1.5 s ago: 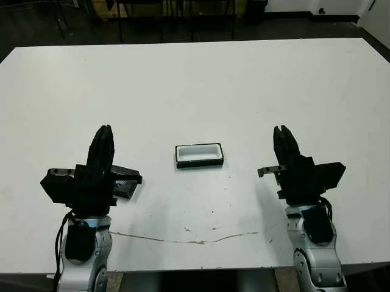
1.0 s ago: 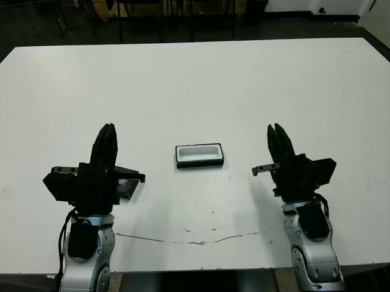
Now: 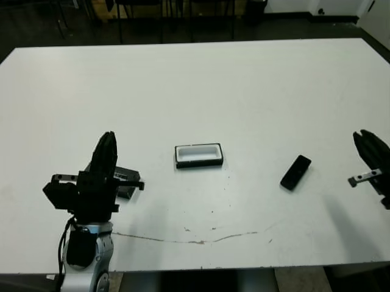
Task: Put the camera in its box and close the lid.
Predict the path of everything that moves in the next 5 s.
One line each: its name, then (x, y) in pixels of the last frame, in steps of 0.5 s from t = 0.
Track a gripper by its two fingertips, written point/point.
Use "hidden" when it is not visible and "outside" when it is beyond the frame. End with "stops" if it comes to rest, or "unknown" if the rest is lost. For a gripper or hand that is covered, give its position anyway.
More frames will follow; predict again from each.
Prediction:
black rectangular camera: (296, 172) (296, 172) (296, 172) (295, 172) (295, 172) (294, 171) (286, 169) (278, 168) stops
left gripper: (107, 132)/(112, 131) (107, 132)/(112, 131) (107, 131)/(112, 131) (109, 133)/(114, 132) (110, 134)/(115, 133) (111, 134)/(116, 134) (112, 135)/(117, 135) (114, 137)/(119, 137) (113, 137)/(118, 137) (111, 137)/(116, 137) (109, 137)/(114, 136)
right gripper: (355, 132)/(362, 130) (337, 150)/(342, 147) (320, 168)/(323, 164) (315, 166)/(318, 163) (310, 165)/(312, 161) (305, 162)/(308, 158) (292, 161)/(294, 157) (277, 157)/(279, 153) (289, 143)/(292, 139) (288, 144)/(300, 135) (274, 157)/(300, 139)

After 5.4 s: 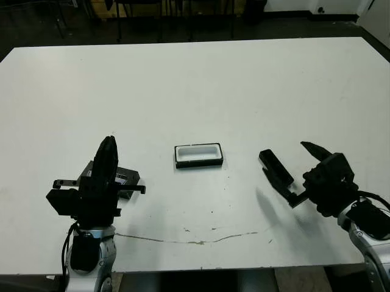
black rectangular camera: (276, 168) (276, 168) (276, 168) (277, 160) (278, 151) (279, 143) (253, 140) (226, 137) (205, 136) (207, 146) (208, 151)
left gripper: (108, 136)/(113, 136) (107, 136)/(112, 135) (107, 136)/(112, 135) (107, 135)/(112, 134) (107, 134)/(112, 134) (107, 133)/(112, 133) (102, 134)/(107, 133) (97, 134)/(102, 134) stops
right gripper: (263, 168)/(300, 142) (260, 176)/(297, 151) (257, 184)/(293, 160) (264, 176)/(293, 158) (270, 168)/(293, 155) (277, 160)/(293, 153) (257, 153)/(266, 143) (237, 147)/(238, 133) (221, 143)/(217, 127) (224, 152)/(219, 136) (226, 156)/(221, 141)

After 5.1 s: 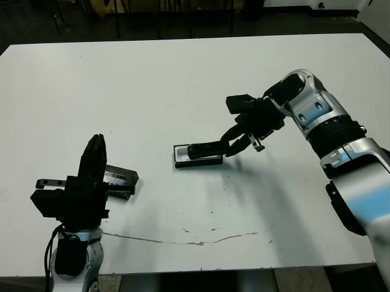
black rectangular camera: (208, 150) (202, 136) (205, 139) (206, 141) (208, 145) (210, 148) (210, 150) (205, 150) (200, 151) stops
left gripper: (96, 134)/(101, 134) (99, 135)/(104, 134) (99, 135)/(104, 135) (99, 136)/(104, 135) (99, 136)/(105, 135) (100, 136)/(105, 135) (100, 136)/(106, 135) (101, 137)/(107, 136) stops
right gripper: (226, 156)/(221, 140) (219, 145)/(216, 128) (222, 146)/(218, 130) (223, 148)/(218, 132) (225, 151)/(220, 135) (227, 154)/(222, 139) (227, 156)/(221, 141) (223, 155)/(217, 140) (218, 155)/(211, 140) (215, 155)/(208, 141) (215, 155)/(207, 142)

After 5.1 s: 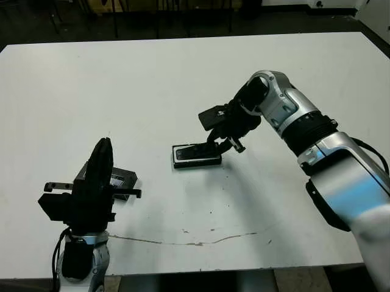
black box lid: (108, 179) (108, 179) (108, 179) (108, 179) (108, 179) (108, 179) (108, 179) (112, 177) (121, 171) (130, 169) (140, 169)
left gripper: (103, 138)/(108, 137) (102, 139)/(107, 138) (100, 139)/(105, 139) (49, 121)/(55, 121) (58, 179)/(62, 183) (66, 214)/(69, 218) (81, 206)/(83, 209) (95, 182)/(97, 185) (99, 167)/(101, 170) (111, 161)/(113, 164) (125, 158)/(127, 161)
right gripper: (215, 155)/(207, 142) (221, 142)/(214, 115) (217, 114)/(225, 66) (235, 120)/(255, 90) (269, 100)/(276, 91) (284, 88)/(290, 83) (287, 85)/(293, 80) (287, 85)/(293, 80) (288, 87)/(294, 82) (288, 88)/(295, 84) (289, 90)/(296, 86)

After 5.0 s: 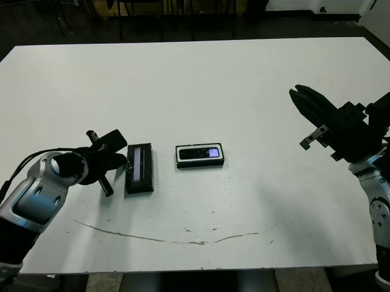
black box lid: (140, 169) (141, 169) (152, 172) stops
left gripper: (125, 158)/(127, 161) (129, 153)/(130, 156) (148, 148)/(150, 151) (134, 143)/(136, 146) (95, 108)/(97, 111) (118, 140)/(129, 145) (118, 152)/(145, 166) (122, 166)/(160, 183) (122, 170)/(160, 185) (122, 175)/(161, 189) (123, 168)/(159, 187)
right gripper: (289, 90)/(296, 86) (289, 95)/(294, 91) (289, 99)/(295, 94) (289, 101)/(295, 97) (291, 105)/(297, 101) (283, 110)/(289, 106) (281, 111)/(287, 107) (281, 113)/(286, 108) (282, 114)/(287, 110) (281, 117)/(286, 113) (282, 120)/(287, 116)

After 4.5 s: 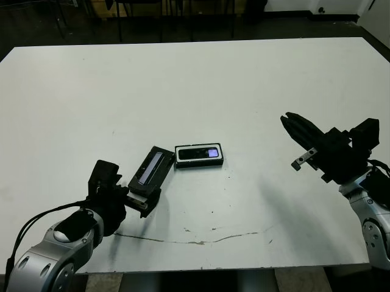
black box lid: (152, 172) (150, 170) (149, 168) (148, 166) (147, 161) (138, 150) (126, 136) (151, 123) (172, 136) (181, 143) (188, 148)
left gripper: (122, 175)/(161, 189) (123, 168)/(159, 187) (124, 161)/(157, 186) (129, 154)/(156, 183) (132, 154)/(152, 176) (125, 148)/(141, 164) (110, 136)/(127, 150) (134, 119)/(148, 139) (154, 130)/(167, 150) (164, 136)/(175, 157) (171, 141)/(180, 162)
right gripper: (281, 117)/(286, 113) (282, 120)/(287, 116) (283, 122)/(288, 119) (286, 123)/(292, 120) (290, 125)/(295, 122) (291, 127)/(296, 123) (291, 127)/(297, 124) (289, 126)/(295, 123) (291, 122)/(296, 119) stops

